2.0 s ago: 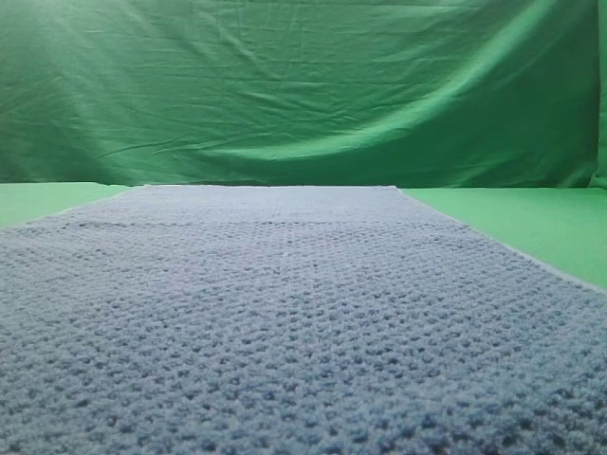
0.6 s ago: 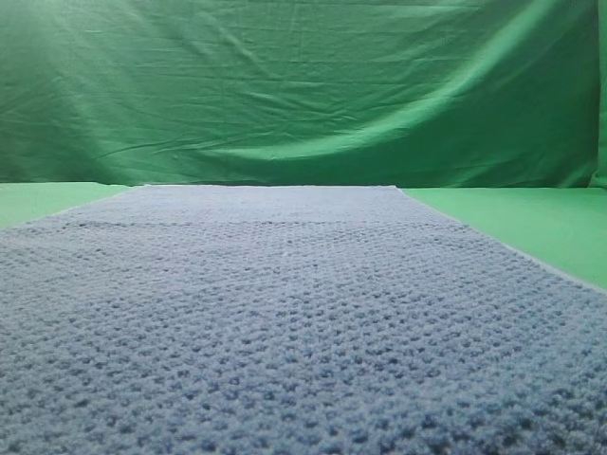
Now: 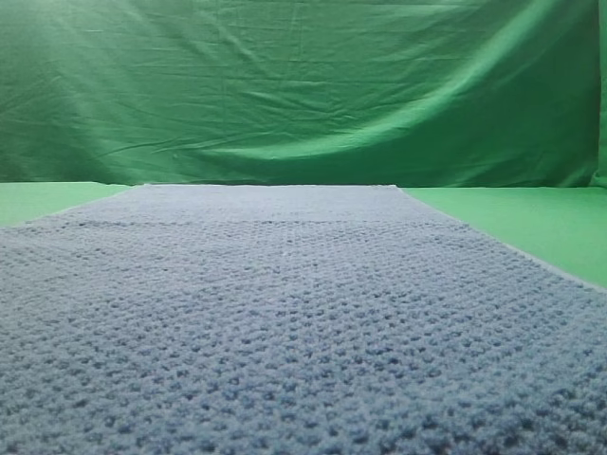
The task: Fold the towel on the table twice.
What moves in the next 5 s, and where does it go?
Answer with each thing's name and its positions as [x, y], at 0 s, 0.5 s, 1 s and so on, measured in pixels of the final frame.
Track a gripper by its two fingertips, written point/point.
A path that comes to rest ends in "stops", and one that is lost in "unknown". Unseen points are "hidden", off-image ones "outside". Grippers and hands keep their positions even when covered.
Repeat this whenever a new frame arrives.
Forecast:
left gripper: outside outside outside outside outside outside [11, 173]/[24, 171] [5, 194]/[40, 189] [0, 209]/[73, 197] [0, 223]/[77, 214] [22, 222]/[62, 220]
right gripper: outside outside outside outside outside [576, 65]/[590, 69] [473, 157]/[485, 159] [416, 180]/[478, 185] [408, 208]/[491, 213] [409, 222]/[486, 226] [421, 224]/[468, 227]

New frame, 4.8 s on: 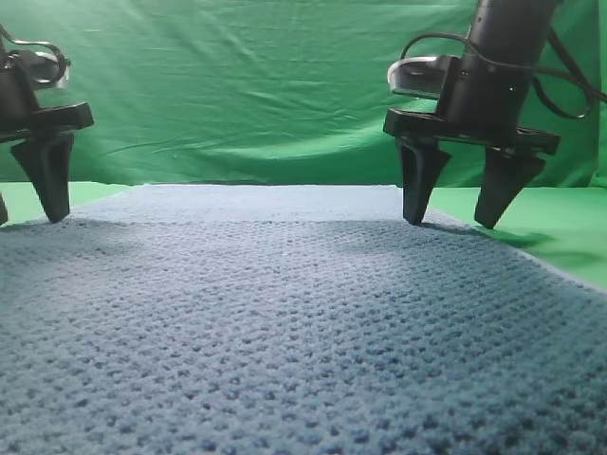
blue knitted towel: [294, 320] [293, 316] [277, 212] [266, 107] [280, 66] [283, 90] [283, 95] [275, 100] [287, 103] [289, 116] [297, 159]
left gripper: [0, 223]/[59, 220] [52, 220]/[66, 220] outside outside outside outside outside outside outside outside outside
right gripper: [413, 223]/[485, 227] [433, 225]/[445, 227] outside outside outside outside outside outside outside outside outside

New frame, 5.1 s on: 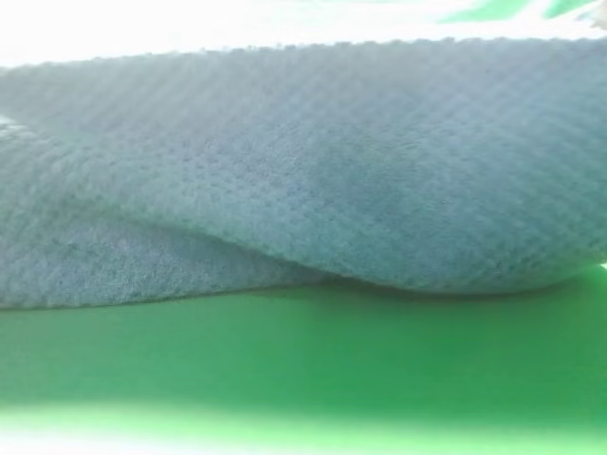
blue knitted towel: [299, 171] [303, 179] [303, 199] [303, 213] [302, 224] [302, 231] stops
left gripper: outside [27, 111]/[41, 106] [68, 146]/[81, 143] outside outside outside outside outside outside outside outside
right gripper: outside [526, 59]/[540, 64] [486, 108]/[498, 111] outside outside outside outside outside outside outside outside

